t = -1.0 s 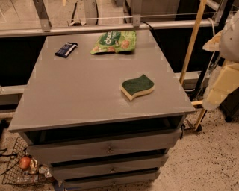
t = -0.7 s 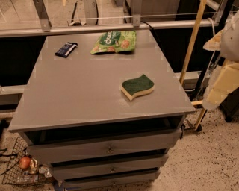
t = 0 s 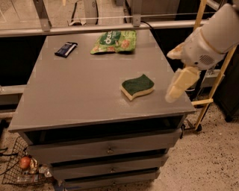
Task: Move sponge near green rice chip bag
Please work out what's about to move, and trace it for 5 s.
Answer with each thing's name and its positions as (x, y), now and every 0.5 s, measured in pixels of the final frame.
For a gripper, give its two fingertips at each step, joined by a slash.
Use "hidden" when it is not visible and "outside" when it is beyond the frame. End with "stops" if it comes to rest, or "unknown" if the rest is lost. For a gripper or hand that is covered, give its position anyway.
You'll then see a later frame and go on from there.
green and yellow sponge: (137, 87) (137, 87) (137, 87) (138, 85) (140, 78) (141, 74) (140, 74) (140, 66) (139, 51) (133, 46) (131, 45)
robot gripper with yellow fingers: (169, 100)/(168, 55) (151, 100)/(151, 62) (143, 102)/(144, 67) (142, 95)/(143, 71) (144, 86)/(144, 67) (145, 80)/(145, 62) (143, 81)/(144, 63) (143, 72)/(144, 54) (142, 59)/(144, 40) (135, 54)/(138, 35) (133, 53)/(137, 34)

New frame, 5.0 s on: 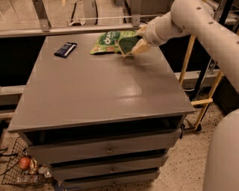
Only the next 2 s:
green and yellow sponge: (131, 45) (130, 46) (129, 46) (130, 57) (132, 58)
robot gripper with yellow fingers: (133, 53)/(137, 34) (132, 53)/(136, 34) (131, 53)/(135, 34) (132, 58)/(138, 27) (137, 59)/(142, 21)

